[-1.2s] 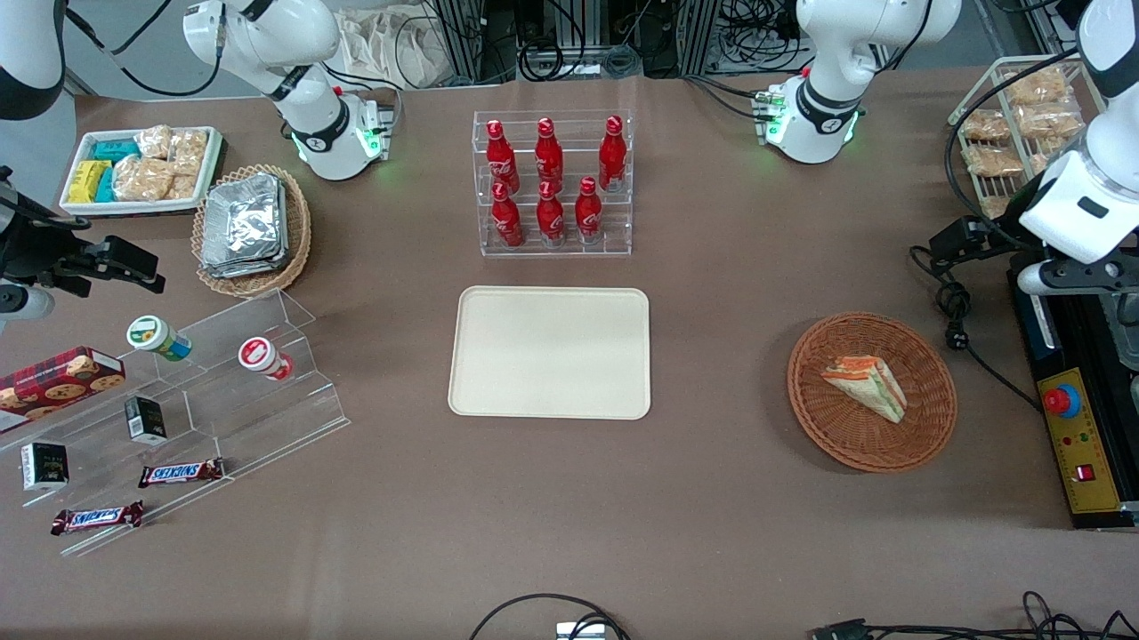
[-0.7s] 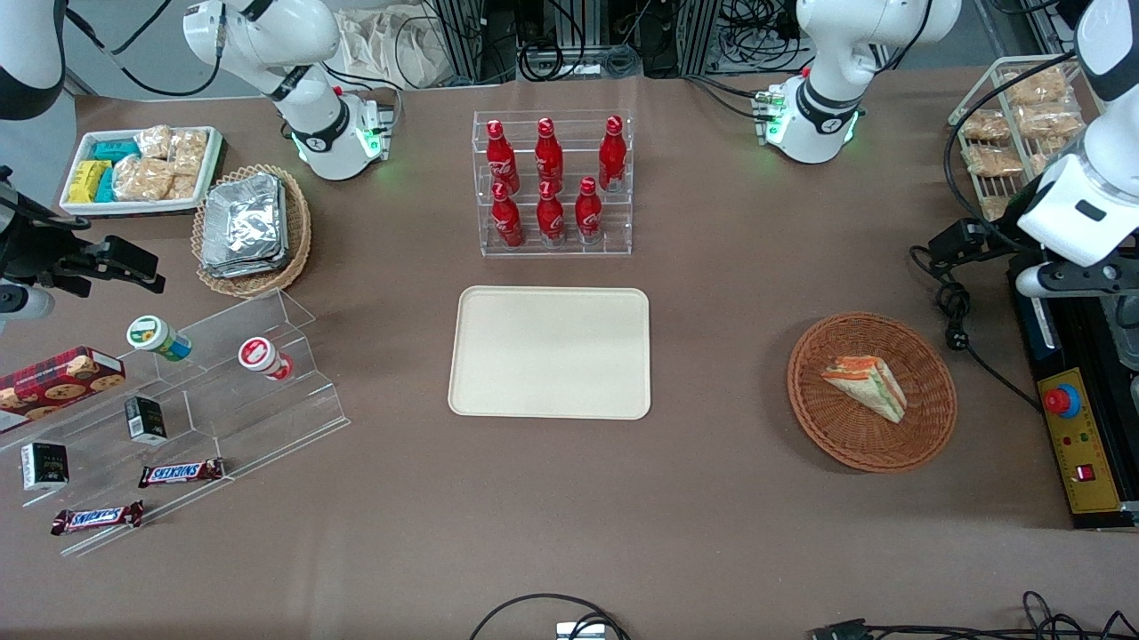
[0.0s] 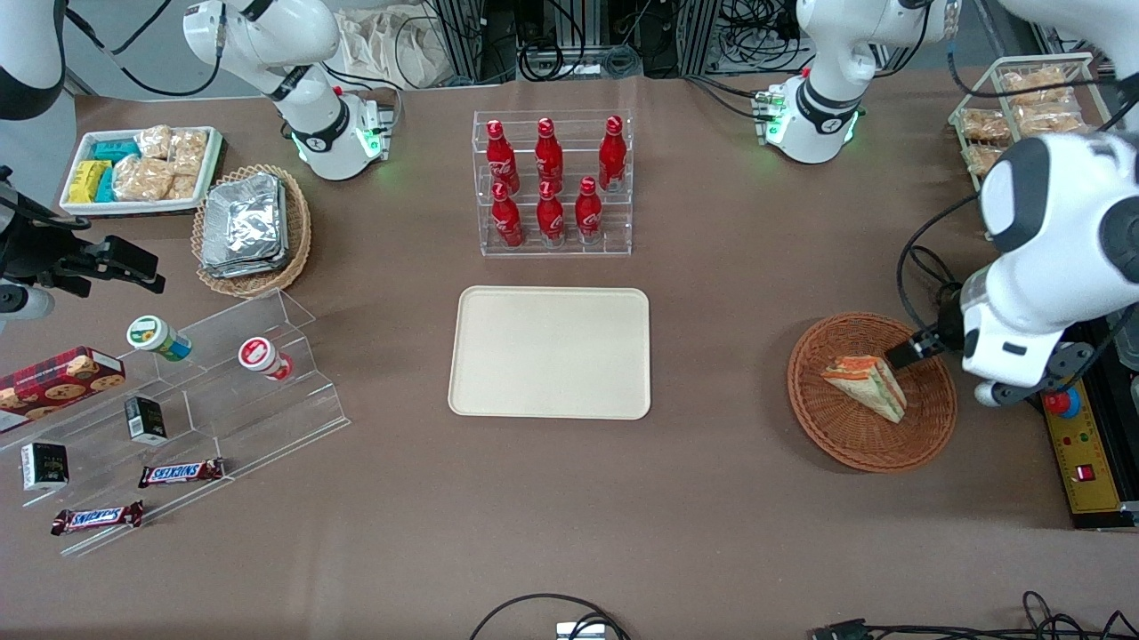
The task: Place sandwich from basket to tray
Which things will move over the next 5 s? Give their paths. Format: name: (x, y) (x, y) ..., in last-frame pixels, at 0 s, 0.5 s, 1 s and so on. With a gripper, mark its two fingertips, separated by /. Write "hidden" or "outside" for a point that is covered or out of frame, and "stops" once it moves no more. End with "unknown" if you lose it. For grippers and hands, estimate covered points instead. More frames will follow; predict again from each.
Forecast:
wrapped triangular sandwich: (867, 384) (867, 384) (867, 384) (867, 383) (868, 382) (906, 375) (815, 352) (662, 343) (629, 353) (610, 359) (610, 359)
gripper: (895, 358)/(948, 331) (864, 390)/(902, 357) (862, 391)/(896, 358) (859, 390)/(881, 368) (868, 379)/(880, 370) (908, 361)/(918, 360) (815, 320)/(826, 323) (663, 307)/(673, 309) (620, 344)/(629, 346) (610, 344)/(618, 346) (604, 342)/(624, 346)

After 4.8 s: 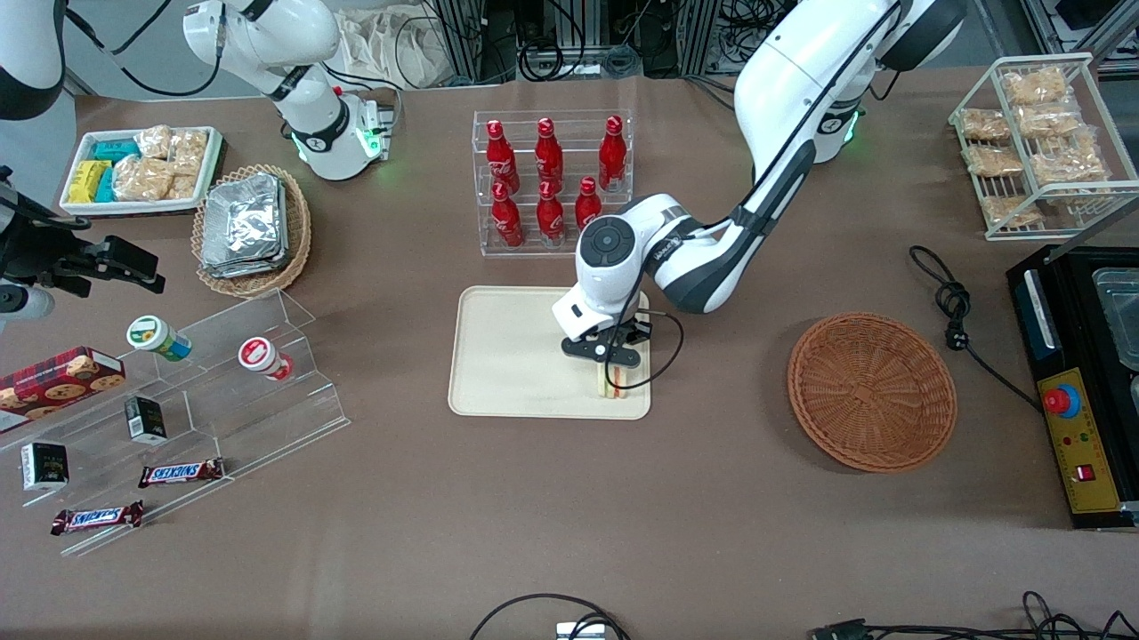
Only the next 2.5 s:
gripper: (609, 343)/(618, 345) (594, 340)/(633, 347) (595, 353)/(647, 358) (707, 385)/(767, 382) (868, 325)/(936, 323) (918, 282)/(991, 284)

